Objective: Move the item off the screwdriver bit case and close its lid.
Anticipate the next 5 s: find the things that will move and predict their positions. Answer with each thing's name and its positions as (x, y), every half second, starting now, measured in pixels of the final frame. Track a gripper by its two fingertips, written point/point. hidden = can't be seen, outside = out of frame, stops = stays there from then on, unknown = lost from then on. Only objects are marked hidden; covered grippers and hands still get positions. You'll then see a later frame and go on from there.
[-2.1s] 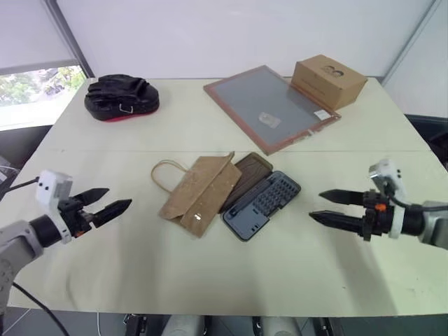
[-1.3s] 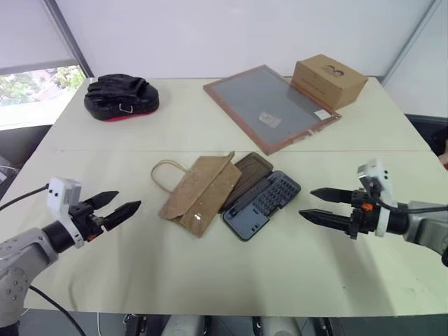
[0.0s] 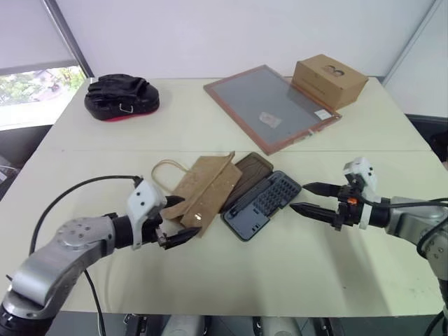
brown paper bag: (198, 193) (198, 193) (211, 190) (135, 130) (89, 160) (67, 174) stops
screwdriver bit case with translucent lid: (249, 195) (249, 195) (249, 195) (249, 195) (249, 195) (249, 195) (249, 195) (249, 195) (249, 195) (248, 204) (241, 208)
left gripper: (185, 199)/(202, 228) (186, 195)/(203, 221) (193, 202)/(195, 204) (112, 147)/(115, 149) (68, 171)/(77, 172) (59, 171)/(85, 171) (55, 95)/(93, 106) (191, 136)/(209, 158) (206, 164)/(219, 187) (212, 178)/(217, 189) (217, 175)/(217, 178)
right gripper: (302, 186)/(289, 205) (293, 195)/(286, 220) (293, 195)/(285, 219) (290, 185)/(281, 210) (281, 181)/(274, 205) (282, 181)/(274, 205) (293, 176)/(282, 194) (295, 184)/(286, 207) (295, 194)/(284, 218) (297, 196)/(285, 220) (299, 203)/(287, 229)

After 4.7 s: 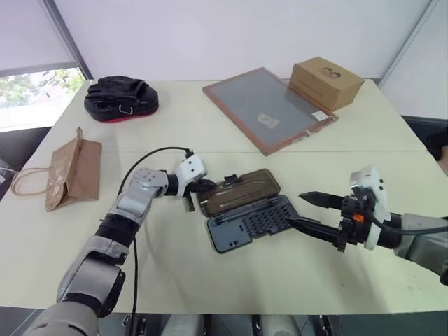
screwdriver bit case with translucent lid: (246, 209) (237, 208) (241, 216) (238, 217) (236, 216) (236, 216) (236, 216) (235, 217) (234, 217) (231, 216) (229, 217)
left gripper: (215, 183)/(216, 186) (218, 170)/(218, 172) (222, 179)/(222, 181) (210, 154)/(214, 169) (199, 156)/(205, 176) (203, 212)/(205, 219) (207, 232)/(208, 234) (208, 237)/(208, 239) (206, 238)/(206, 241) (209, 237)/(209, 239) (203, 193)/(203, 195)
right gripper: (298, 195)/(285, 219) (299, 208)/(288, 235) (303, 213)/(292, 242) (302, 209)/(291, 238) (300, 192)/(288, 217) (284, 168)/(270, 191) (271, 169)/(260, 190) (263, 178)/(259, 188) (258, 183)/(258, 186) (259, 180)/(259, 183) (260, 179)/(260, 181)

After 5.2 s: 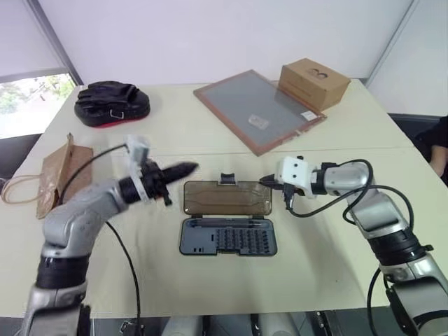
screwdriver bit case with translucent lid: (228, 218) (230, 216) (229, 213) (229, 213) (230, 218) (232, 230) (232, 230) (232, 230) (232, 230) (228, 228) (226, 228)
left gripper: (197, 164)/(198, 167) (194, 175)/(195, 178) (198, 184)/(199, 187) (201, 184)/(202, 187) (206, 176)/(207, 178) (198, 228)/(198, 231) (219, 179)/(219, 181) (238, 200)/(238, 202) (240, 207)/(239, 209) (236, 209)/(234, 211) (236, 208)/(235, 211)
right gripper: (259, 180)/(259, 182) (261, 179)/(261, 181) (261, 177)/(261, 179) (262, 170)/(259, 188) (287, 143)/(279, 161) (289, 149)/(279, 165) (236, 232)/(236, 235) (223, 247)/(223, 251) (225, 250)/(225, 253) (221, 248)/(221, 251) (220, 247)/(220, 250)

